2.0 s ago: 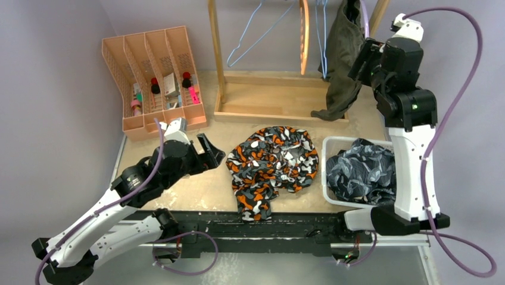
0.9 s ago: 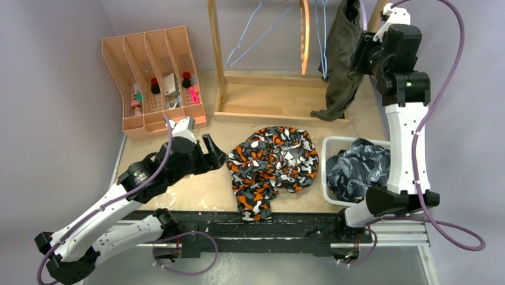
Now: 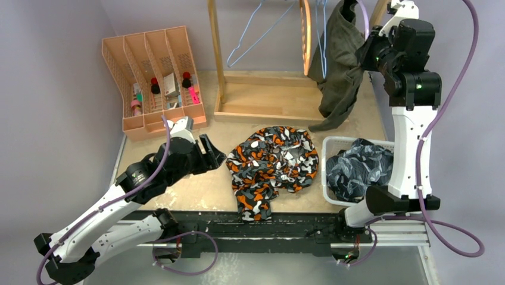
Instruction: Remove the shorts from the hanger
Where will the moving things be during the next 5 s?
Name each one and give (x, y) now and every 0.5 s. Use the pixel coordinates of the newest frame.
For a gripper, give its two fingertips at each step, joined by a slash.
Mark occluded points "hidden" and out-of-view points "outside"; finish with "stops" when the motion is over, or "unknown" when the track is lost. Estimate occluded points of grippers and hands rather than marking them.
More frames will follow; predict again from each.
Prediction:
olive green shorts: (338, 65) (336, 65) (335, 66) (335, 67) (336, 67) (337, 67) (339, 67) (338, 68) (336, 83) (334, 102) (331, 122)
lilac plastic hanger: (362, 14) (356, 16) (353, 16) (351, 17) (351, 17) (351, 17) (353, 15) (351, 16) (349, 34) (347, 56) (341, 83)
robot's right gripper: (359, 51)/(363, 51) (353, 54)/(356, 55) (345, 47)/(358, 48) (346, 35)/(361, 37) (351, 32)/(353, 32) (350, 30)/(351, 31) (352, 28)/(354, 29) (351, 27)/(352, 28) (354, 24)/(355, 25) (349, 63)/(351, 64) (343, 95)/(344, 96)

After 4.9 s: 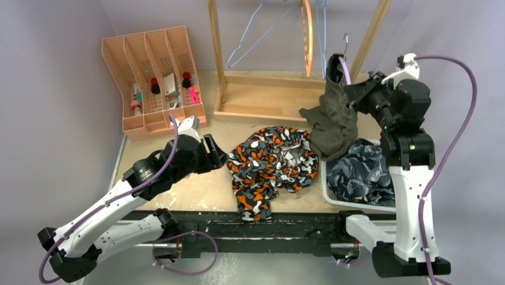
olive green shorts: (333, 117) (329, 138) (326, 143) (319, 139) (313, 135) (304, 134) (296, 133) (278, 134) (246, 136) (211, 122) (138, 111)
lilac plastic hanger: (346, 74) (335, 108) (319, 130) (308, 134) (297, 135) (289, 129) (282, 122) (263, 115) (229, 108) (195, 93) (149, 102)
orange camouflage shorts: (270, 167) (270, 167) (270, 167) (270, 167) (270, 167) (269, 168) (267, 168) (258, 171) (246, 176) (245, 174) (243, 173)
robot's left gripper: (214, 159)/(228, 156) (216, 158)/(229, 155) (216, 158)/(230, 155) (227, 147)/(241, 142) (280, 148)/(293, 142) (292, 137)/(300, 130) (304, 125)/(305, 124) (271, 107)/(272, 106) (234, 103)/(235, 103) (206, 86)/(207, 85) (148, 88)/(149, 87)
robot's right gripper: (347, 86)/(348, 87) (337, 120)/(338, 121) (323, 140)/(324, 141) (307, 147)/(308, 147) (306, 146)/(307, 145) (307, 145)/(307, 145) (307, 145)/(308, 145) (314, 134)/(322, 132) (305, 143)/(317, 143) (273, 153)/(289, 149) (240, 173)/(261, 165)

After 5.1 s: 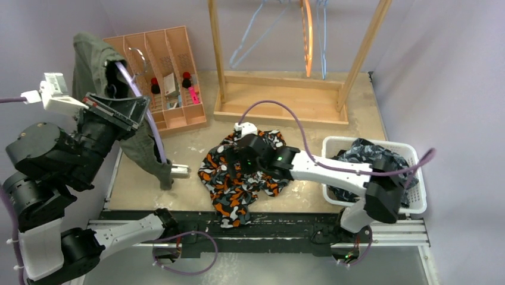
olive green shorts: (122, 109) (147, 139) (144, 134) (185, 131) (202, 136) (196, 142) stops
lilac plastic hanger: (140, 104) (151, 123) (150, 122) (190, 117) (202, 123) (196, 128) (198, 129) (195, 130) stops
orange camouflage shorts: (242, 173) (241, 172) (252, 175) (269, 162) (304, 159) (333, 155) (356, 158) (367, 161) stops
robot's left gripper: (148, 97)/(149, 96) (158, 115)/(159, 114) (157, 114)/(158, 114) (196, 109)/(197, 108) (207, 116)/(208, 115) (203, 121)/(204, 121) (204, 121)/(205, 120) (201, 122)/(201, 121) stops
robot's right gripper: (229, 170)/(251, 161) (235, 179)/(256, 173) (256, 175)/(257, 175) (274, 154)/(274, 154) (313, 150)/(313, 150) (342, 139)/(342, 139) (369, 138)/(369, 138) (382, 134)/(383, 134) (373, 143)/(374, 143) (377, 154)/(378, 155) (378, 140)/(387, 156)

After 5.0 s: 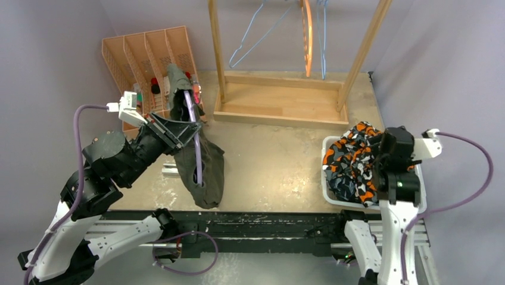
olive green shorts: (196, 144) (198, 146) (199, 146) (201, 149) (204, 154) (202, 156) (198, 157) stops
lilac plastic hanger: (194, 131) (196, 133) (198, 133) (200, 134) (201, 137) (198, 138) (193, 138) (191, 138) stops
robot's left gripper: (200, 123)/(201, 123) (201, 124)/(202, 124) (202, 125)/(203, 124) (209, 127)/(210, 126) (209, 128)/(210, 127) (204, 127)/(205, 126) (197, 128)/(197, 127) (194, 128)/(195, 127) (195, 127)/(195, 126) (195, 127)/(196, 126) (191, 129)/(192, 128)
robot's right gripper: (380, 137)/(389, 154) (371, 117)/(381, 127) (356, 142)/(364, 155) (326, 136)/(337, 141) (312, 147)/(321, 147) (260, 165)/(268, 162) (228, 166)/(239, 162) (222, 170)/(230, 164) (215, 174)/(220, 169) stops

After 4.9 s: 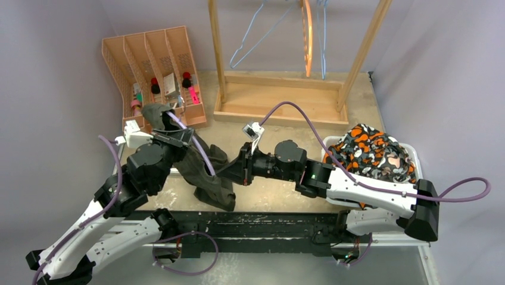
olive green shorts: (196, 160) (196, 160) (197, 159) (196, 158) (196, 158) (197, 155) (193, 152) (191, 150) (192, 150) stops
lilac plastic hanger: (189, 141) (190, 141) (192, 139) (190, 138) (191, 137) (195, 134) (194, 134) (196, 135) (202, 136) (205, 138) (206, 141)
robot's left gripper: (191, 129)/(192, 128) (192, 129)/(192, 128) (192, 128)/(193, 127) (190, 126)/(191, 125) (191, 124)/(191, 123) (194, 123)/(194, 122) (190, 119)/(191, 118) (193, 121)/(193, 120) (202, 120)/(203, 119) (200, 122)/(200, 121) (198, 121)/(199, 120)
robot's right gripper: (217, 174)/(218, 173) (216, 178)/(223, 169) (219, 172)/(223, 168) (217, 178)/(224, 169) (219, 173)/(220, 172) (222, 174)/(223, 173) (227, 179)/(227, 179) (229, 176)/(229, 176) (238, 175)/(239, 175) (235, 180)/(236, 180) (235, 186)/(236, 185)

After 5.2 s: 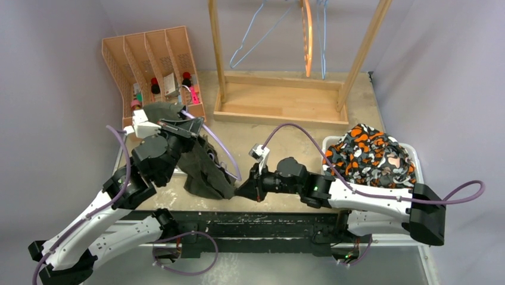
olive green shorts: (195, 154) (207, 151) (220, 150) (217, 152) (214, 153) stops
lilac plastic hanger: (207, 142) (219, 138) (233, 137) (226, 144) (220, 146) (221, 147) (223, 147) (225, 149) (231, 152) (235, 153) (236, 154)
robot's left gripper: (199, 117)/(200, 116) (206, 112)/(206, 111) (229, 111)/(230, 110) (218, 121)/(218, 121) (215, 123)/(215, 122) (219, 126)/(220, 125) (218, 126)/(219, 125) (219, 125)/(220, 124) (208, 132)/(214, 123) (184, 134)/(204, 126) (198, 131)/(217, 129)
robot's right gripper: (236, 194)/(236, 194) (260, 168)/(260, 167) (278, 164)/(278, 164) (261, 174)/(265, 173) (243, 176)/(252, 169) (228, 172)/(238, 165) (224, 172)/(234, 165) (231, 168)/(232, 167) (240, 172)/(242, 172) stops

